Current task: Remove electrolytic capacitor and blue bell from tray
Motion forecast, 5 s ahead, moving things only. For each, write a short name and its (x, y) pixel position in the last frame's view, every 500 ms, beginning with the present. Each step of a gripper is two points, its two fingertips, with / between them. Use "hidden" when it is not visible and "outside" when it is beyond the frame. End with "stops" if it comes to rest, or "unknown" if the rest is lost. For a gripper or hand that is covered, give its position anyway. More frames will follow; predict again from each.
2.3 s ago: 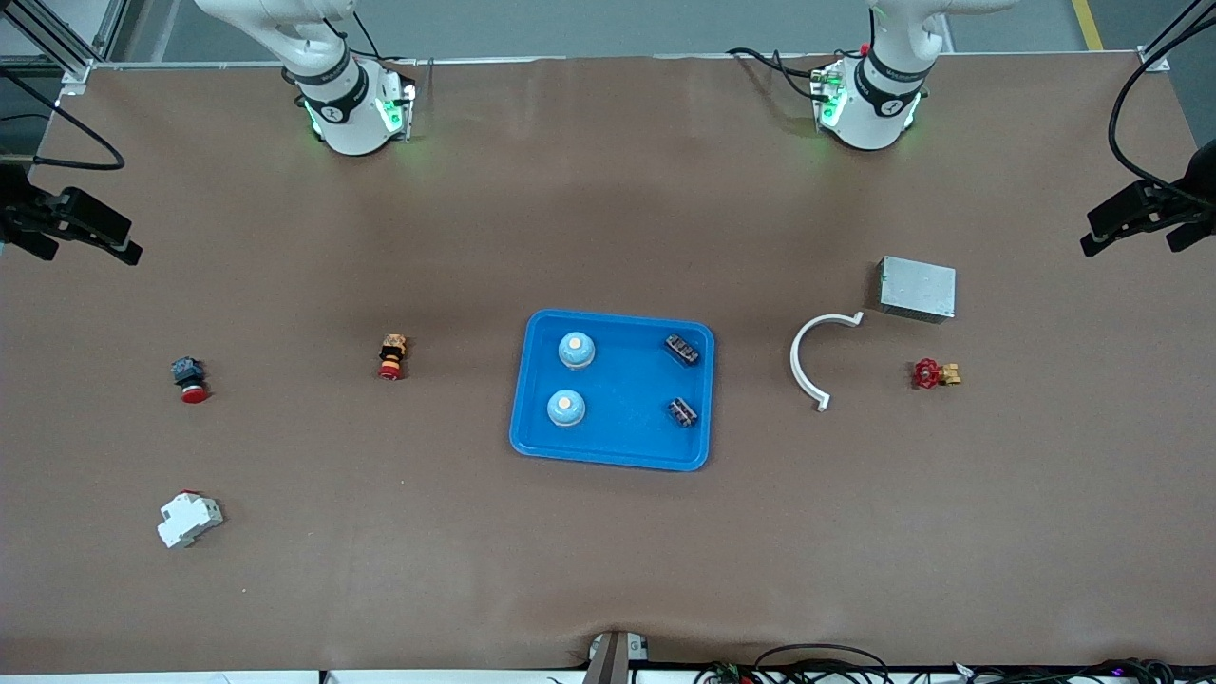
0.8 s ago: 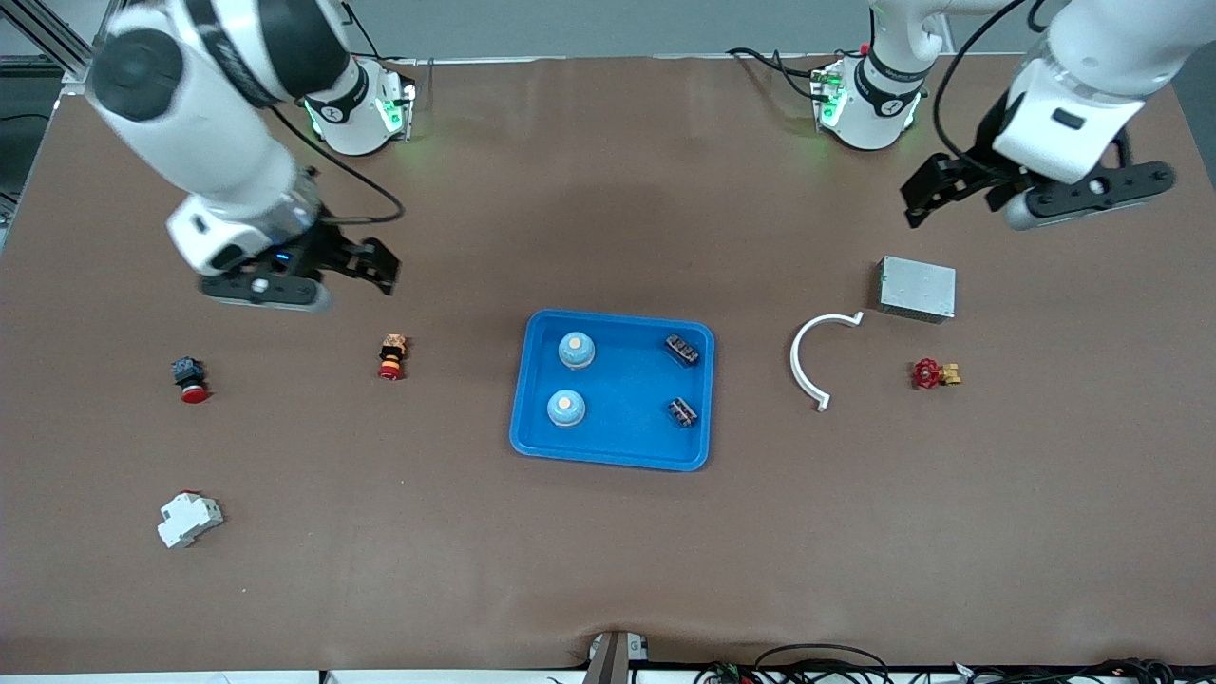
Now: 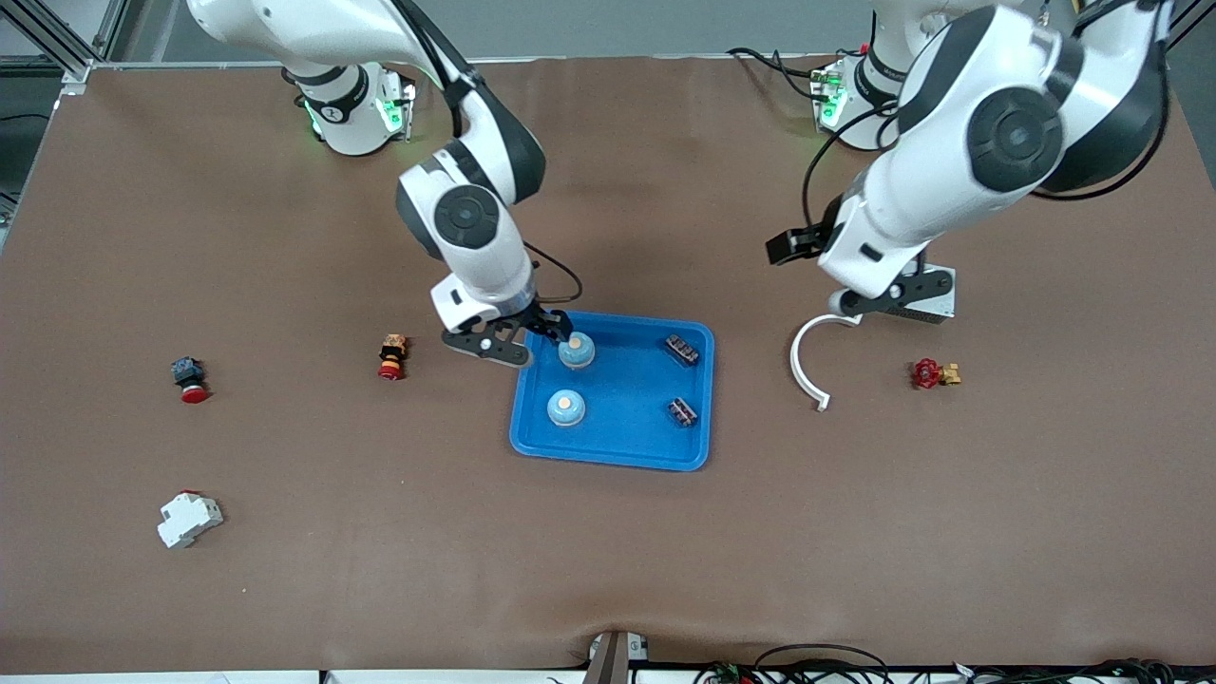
light blue bell: (576, 350) (576, 350) (576, 350) (576, 350) (576, 350) (557, 354) (518, 365) (473, 374) (380, 371) (311, 371) (289, 375)
robot's left gripper: (777, 261)/(839, 246) (709, 320)/(759, 287) (694, 376)/(727, 332) (672, 399)/(701, 357) (670, 409)/(700, 370) (672, 424)/(700, 386) (669, 429)/(697, 390) (665, 428)/(693, 390) (665, 431)/(692, 395) (673, 423)/(683, 409) (670, 431)/(680, 417)
robot's right gripper: (505, 327)/(555, 340) (537, 329)/(585, 343) (552, 335)/(598, 349) (556, 339)/(602, 353) (557, 342)/(601, 355) (571, 344)/(601, 352) (564, 340)/(596, 348) (455, 368)/(491, 369) (346, 367)/(380, 360) (289, 372)/(321, 362) (268, 379)/(299, 367)

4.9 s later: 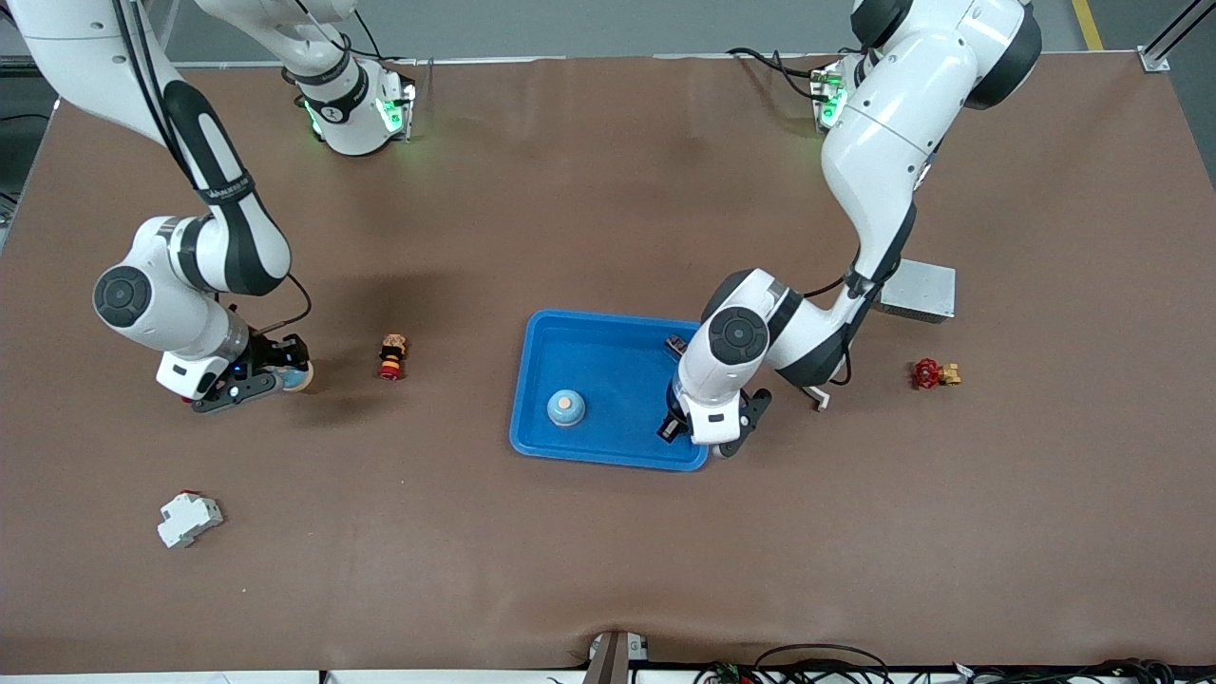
robot's left gripper: (672, 429)/(682, 415) (697, 419)/(708, 403) (773, 385)/(788, 370) (846, 356)/(863, 344) (922, 342)/(942, 336) (925, 356)/(944, 353) (898, 361)/(917, 359) (886, 367)/(905, 366) (883, 374)/(900, 372) (879, 379)/(909, 376) (883, 369)/(935, 362)
robot's right gripper: (272, 377)/(303, 366) (255, 383)/(285, 372) (253, 384)/(283, 372) (254, 386)/(284, 374) (240, 394)/(286, 376) (282, 389)/(331, 376) (383, 371)/(436, 370) (475, 361)/(527, 369) (522, 376)/(571, 389) (536, 389)/(584, 403) (539, 398)/(579, 409)

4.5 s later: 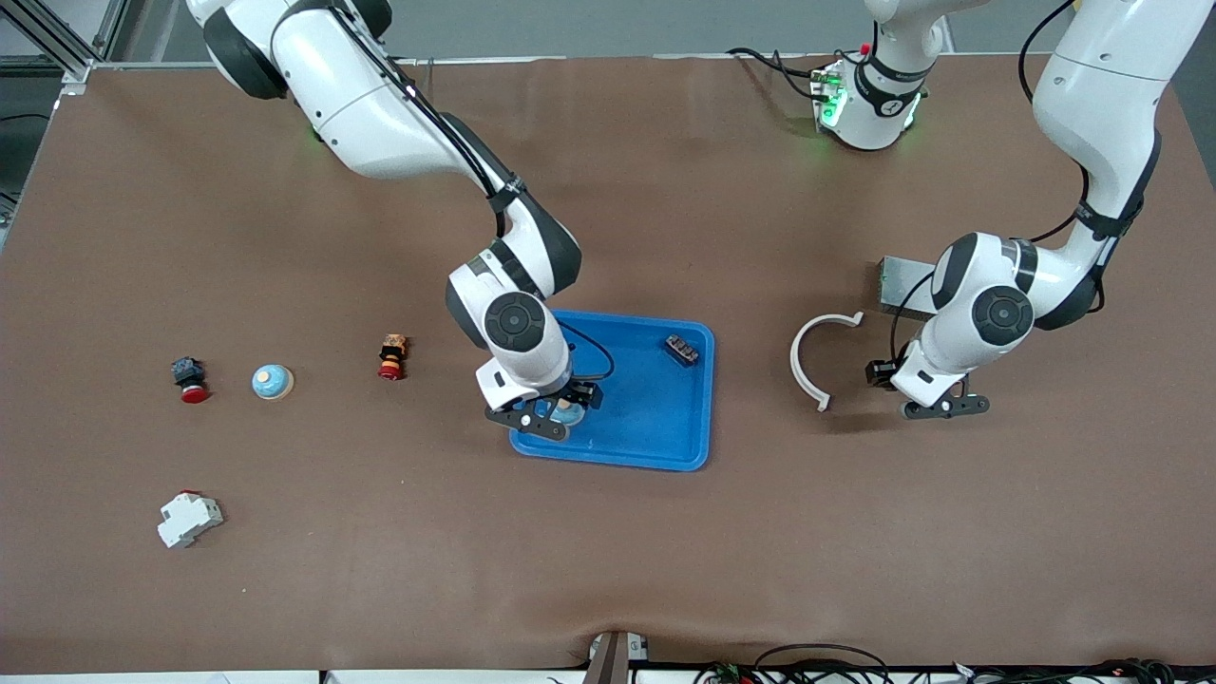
light blue bell: (566, 407) (566, 407) (566, 407) (565, 408) (561, 411) (555, 414) (546, 419) (480, 432) (395, 438) (313, 445) (264, 451)
robot's left gripper: (878, 379)/(911, 376) (883, 367)/(935, 360) (857, 342)/(912, 328) (789, 327)/(840, 305) (722, 329)/(767, 301) (684, 358)/(722, 321) (670, 388)/(700, 347) (662, 388)/(689, 347) (665, 380)/(692, 341) stops
robot's right gripper: (537, 390)/(585, 404) (540, 398)/(579, 409) (539, 396)/(581, 408) (540, 398)/(581, 410) (543, 400)/(581, 411) (548, 404)/(579, 413) (530, 409)/(563, 418) (468, 428)/(504, 433) (376, 435)/(413, 432) (282, 447)/(317, 436) (236, 460)/(270, 445)

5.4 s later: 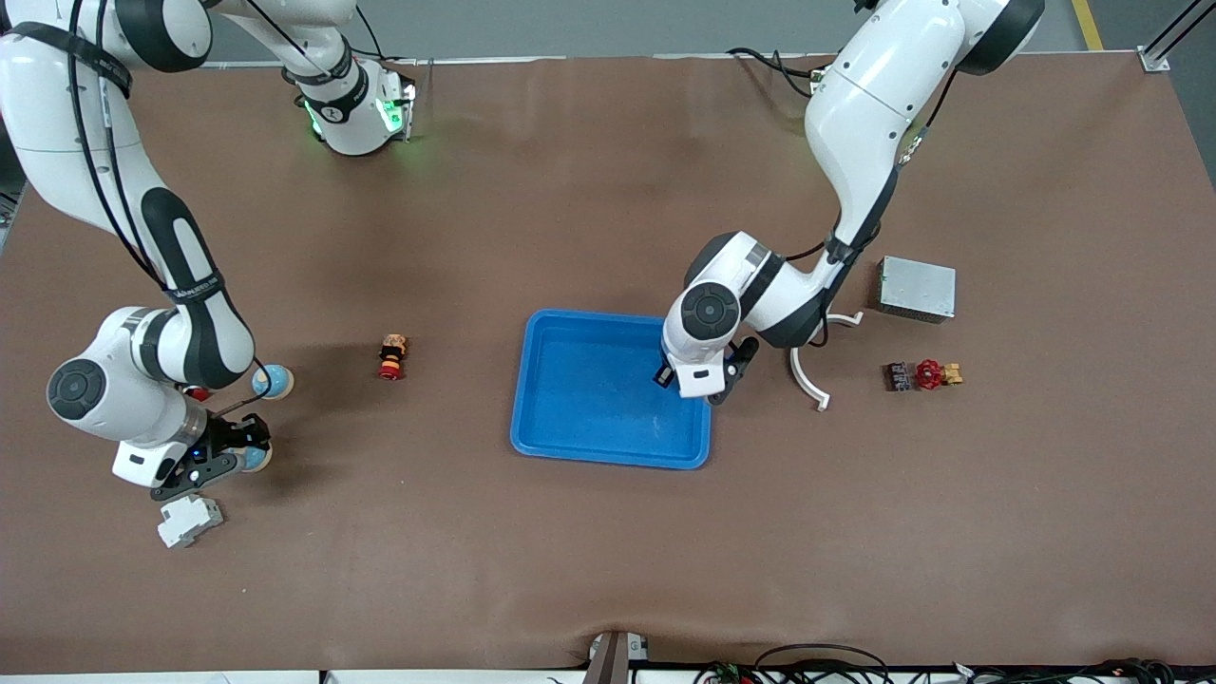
robot's left gripper: (667, 372)/(686, 344) (673, 378)/(682, 363) (724, 369)/(737, 355) (810, 351)/(828, 341) (909, 328)/(929, 323) (983, 325)/(1003, 321) (1017, 362)/(1038, 359) (998, 373)/(1017, 371) (983, 371)/(1002, 370) stops
robot's right gripper: (231, 461)/(263, 446) (228, 461)/(261, 446) (231, 463)/(263, 448) (231, 464)/(265, 449) (241, 461)/(287, 439) (244, 425)/(297, 412) (279, 407)/(336, 403) (284, 443)/(305, 441) (310, 455)/(311, 455) (290, 456)/(291, 456) (279, 456)/(280, 456)

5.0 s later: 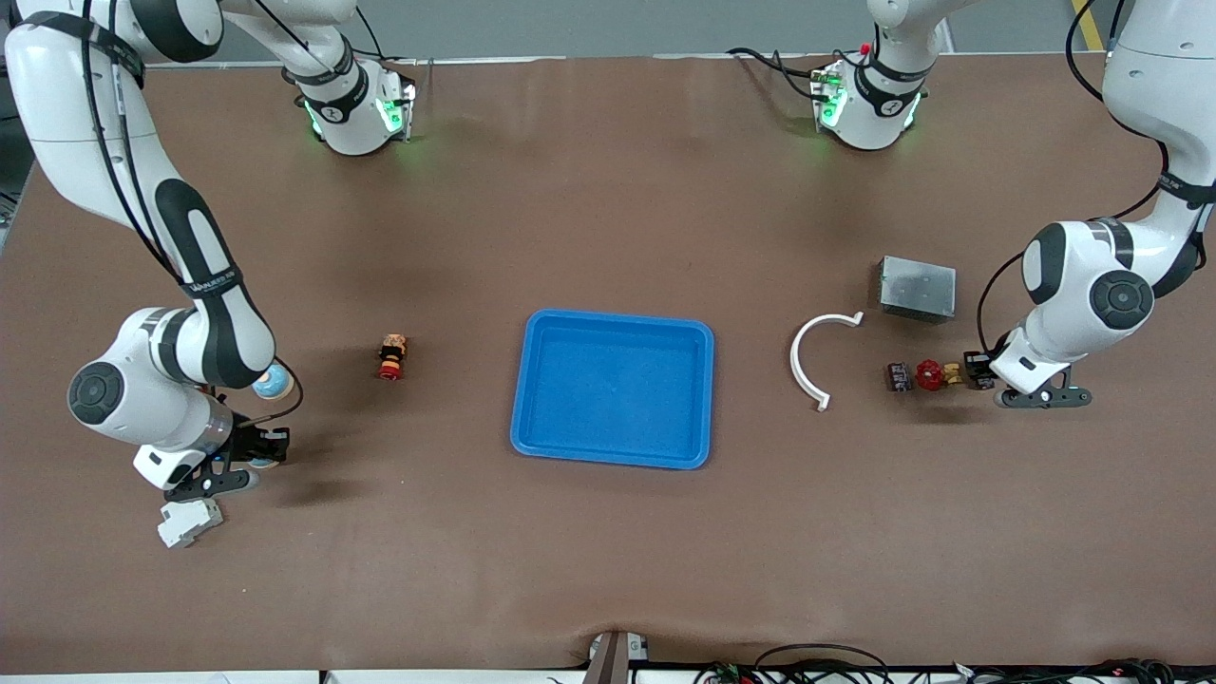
robot's left gripper: (975, 373)/(993, 372) (969, 372)/(1008, 371) (982, 356)/(1036, 353) (1014, 327)/(1073, 323) (1052, 286)/(1118, 280) (1085, 223)/(1159, 216) (1116, 213)/(1195, 200) (1106, 271)/(1180, 259) (1087, 313)/(1159, 303) (1062, 317)/(1134, 300) (1056, 308)/(1127, 291)
robot's right gripper: (281, 456)/(281, 456) (271, 455)/(271, 455) (271, 455)/(271, 455) (268, 455)/(268, 455) (274, 456)/(275, 456) (287, 433)/(288, 433) (230, 392)/(240, 391) (134, 331)/(194, 326) (42, 263)/(117, 262) (20, 227)/(96, 228) outside/(81, 224)

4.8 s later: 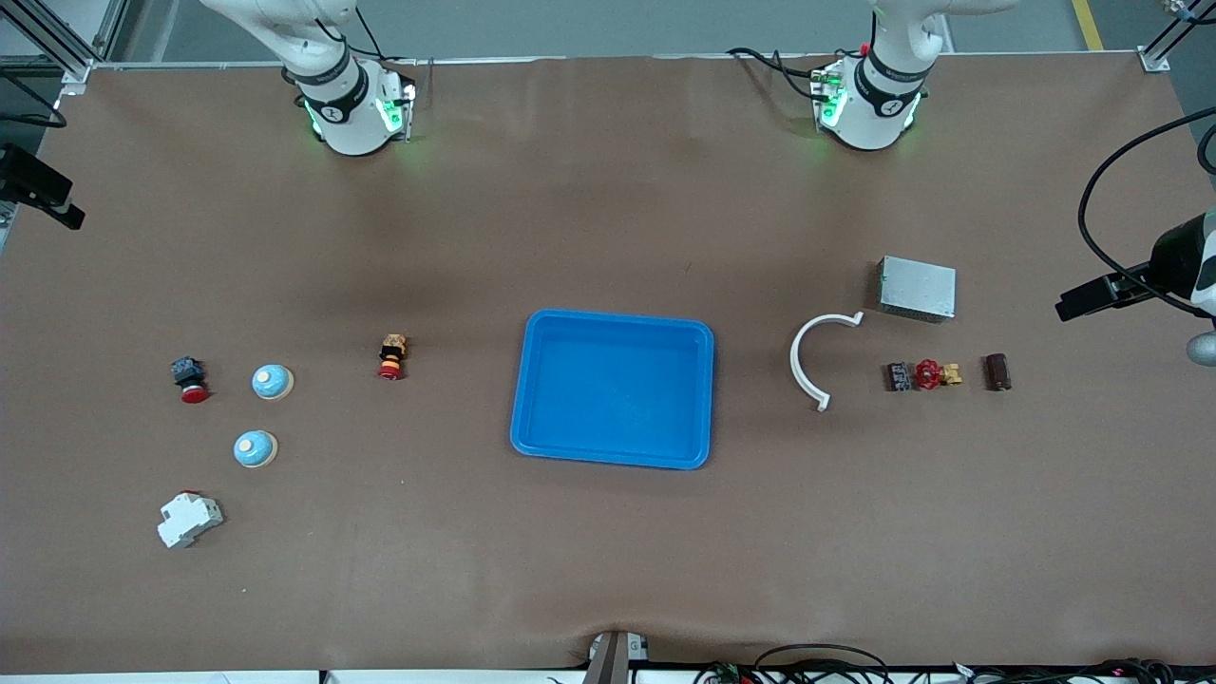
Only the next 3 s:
robot's left gripper: (1061, 314)/(1133, 294) (1048, 303)/(1121, 295) (1030, 291)/(1100, 278) stops
robot's right gripper: outside/(80, 224) (8, 226)/(90, 228) (18, 222)/(99, 223) (37, 210)/(115, 213) (45, 201)/(120, 206) stops

